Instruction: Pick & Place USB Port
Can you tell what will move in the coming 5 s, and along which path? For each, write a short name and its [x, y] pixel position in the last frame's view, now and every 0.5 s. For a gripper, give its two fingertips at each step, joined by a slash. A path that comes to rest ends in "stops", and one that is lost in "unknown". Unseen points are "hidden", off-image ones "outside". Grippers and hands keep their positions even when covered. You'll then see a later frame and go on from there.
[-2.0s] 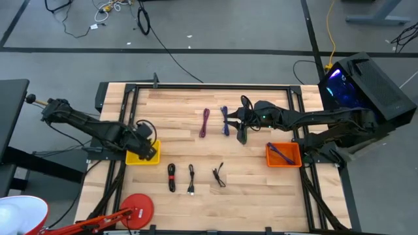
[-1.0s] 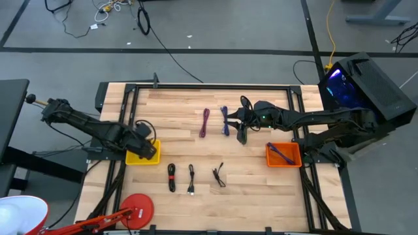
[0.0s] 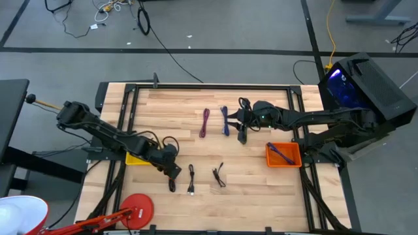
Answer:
robot's left gripper: [174, 170]/[177, 173] [178, 176]/[181, 177] [172, 181]/[174, 183] [168, 178]/[174, 182] [168, 181]/[175, 184] [171, 181]/[173, 182] [179, 174]/[180, 175] [169, 145]/[169, 146] [142, 140]/[143, 141] [138, 145]/[138, 146] [139, 148]/[140, 149]

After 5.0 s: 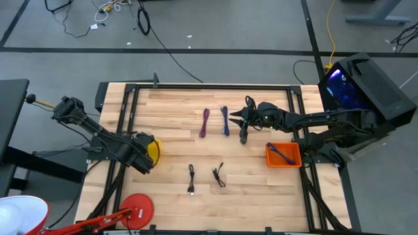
black USB cable: [191, 180] [191, 180] [191, 180] [191, 180] [191, 180] [191, 180] [191, 179] [190, 176] [191, 167] [182, 155] hidden
robot's left gripper: [139, 148]/[140, 149] [138, 147]/[141, 150] [145, 146]/[150, 151] [167, 154]/[172, 159] [182, 169]/[187, 173] [188, 177]/[193, 179] [192, 177]/[197, 179] [192, 176]/[192, 176] [202, 166]/[202, 166] [180, 136]/[180, 136] [159, 121]/[159, 121]

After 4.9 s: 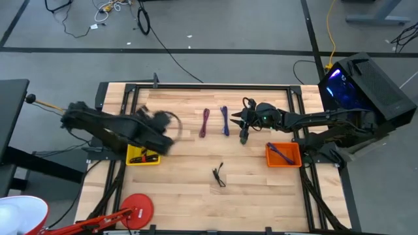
black USB cable: hidden [140, 144] [142, 148] [144, 152] [144, 152] [144, 152] [145, 152] [147, 150] [151, 148] stops
robot's left gripper: [164, 123]/[164, 124] [143, 130]/[143, 130] [144, 145]/[144, 145] [146, 147]/[146, 147] [145, 147]/[145, 147] [144, 149]/[144, 149] [144, 146]/[146, 149] [149, 143]/[151, 146] [168, 129]/[171, 133] [186, 119]/[191, 123] [196, 121]/[201, 125]

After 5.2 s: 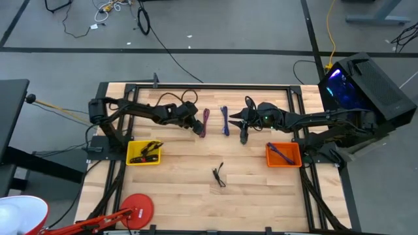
maroon cable bundle: [204, 123] [204, 123] [204, 119] [204, 113] [204, 107] [209, 108] [216, 110] [220, 110] stops
robot's left gripper: [197, 124]/[202, 127] [204, 125]/[209, 129] [202, 126]/[207, 130] [201, 128]/[202, 128] [204, 116]/[204, 116] [202, 113]/[202, 113] [211, 114]/[211, 114] [215, 115]/[215, 115] stops
robot's right gripper: [228, 121]/[229, 117] [228, 121]/[229, 117] [229, 122]/[229, 118] [229, 122]/[230, 118] [230, 121]/[231, 116] [227, 122]/[228, 117] [224, 123]/[224, 119] [225, 116]/[225, 110] [223, 114]/[222, 108] [222, 109]/[222, 109] [222, 108]/[222, 107]

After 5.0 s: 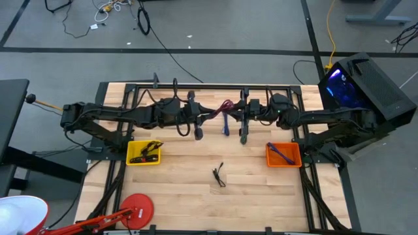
maroon cable bundle: [220, 110] [230, 99] [263, 102] [274, 123] [285, 138] [284, 143] [281, 147] [280, 148] stops
robot's right gripper: [222, 108]/[222, 107] [232, 98]/[232, 97] [264, 102]/[264, 101] [273, 123]/[273, 122] [283, 137]/[283, 137] [279, 146]/[279, 146] [279, 146]/[279, 146] [279, 148]/[279, 148] [277, 151]/[279, 148] [276, 151]/[278, 146] [278, 148]/[280, 143]

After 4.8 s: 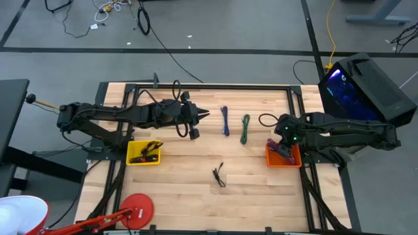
robot's right gripper: [277, 150]/[279, 146] [274, 126]/[276, 122] [246, 110]/[248, 105] [232, 108]/[235, 104] [230, 108]/[232, 104] [228, 111]/[231, 107] [222, 116]/[225, 113] [222, 123]/[226, 120] [226, 123]/[229, 121] [224, 127]/[228, 124] [225, 128]/[226, 127]

